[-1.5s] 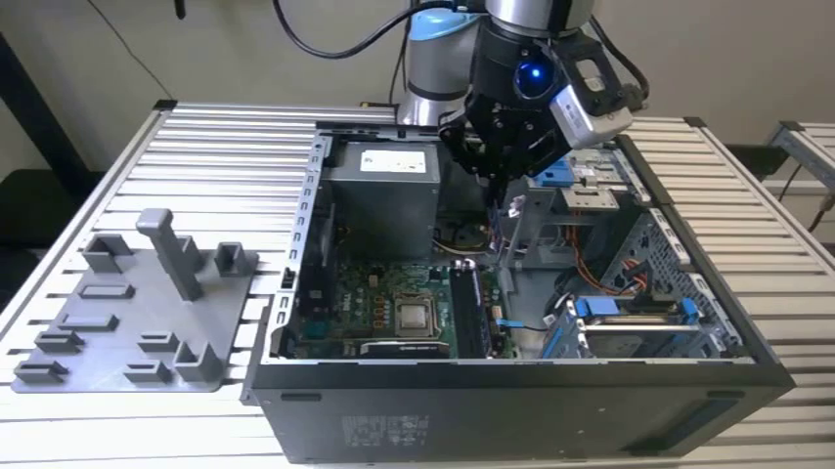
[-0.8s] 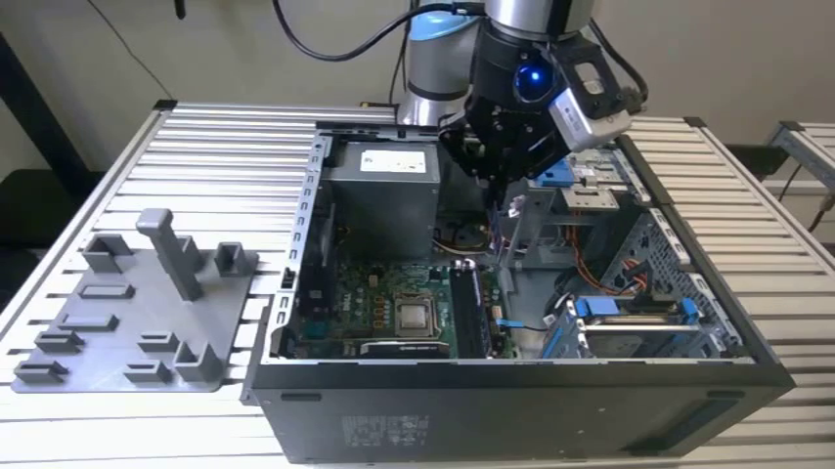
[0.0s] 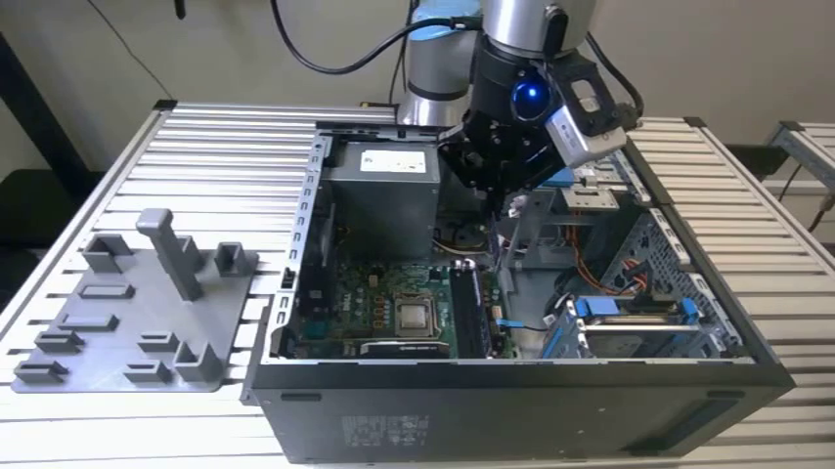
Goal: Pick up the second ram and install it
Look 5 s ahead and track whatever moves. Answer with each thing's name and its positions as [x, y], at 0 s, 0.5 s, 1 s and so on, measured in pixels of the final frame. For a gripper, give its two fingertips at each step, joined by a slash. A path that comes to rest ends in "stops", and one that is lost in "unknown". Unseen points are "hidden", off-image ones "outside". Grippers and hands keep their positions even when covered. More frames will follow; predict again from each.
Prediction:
RAM stick: [493, 236] [492, 242] [491, 249] [490, 254] [490, 255] [490, 257] [489, 258] [487, 262] [485, 266] [484, 269] [483, 272]
gripper: [493, 215]/[490, 215] [492, 223]/[489, 223] [490, 229]/[487, 229] [490, 231]/[486, 231] [490, 231]/[486, 231] [490, 231]/[486, 231] [489, 234]/[486, 234] [488, 240]/[484, 240] [486, 244]/[483, 244] [485, 249]/[482, 248] [483, 251]/[480, 251]

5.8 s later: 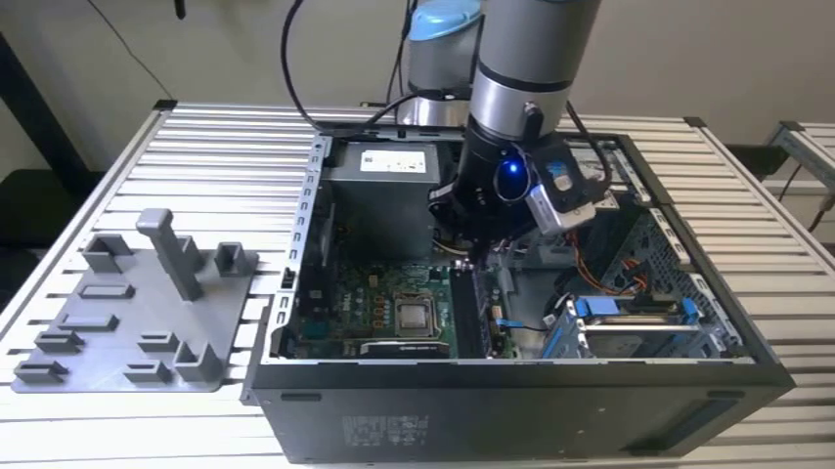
RAM stick: [479, 278] [476, 282] [474, 285] [474, 290] [473, 294] [472, 297] [472, 300] stops
gripper: [480, 258]/[477, 257] [477, 262]/[473, 262] [474, 267]/[471, 267] [474, 274]/[470, 274] [473, 281]/[470, 281] [472, 286]/[469, 286] [471, 289]/[467, 289] stops

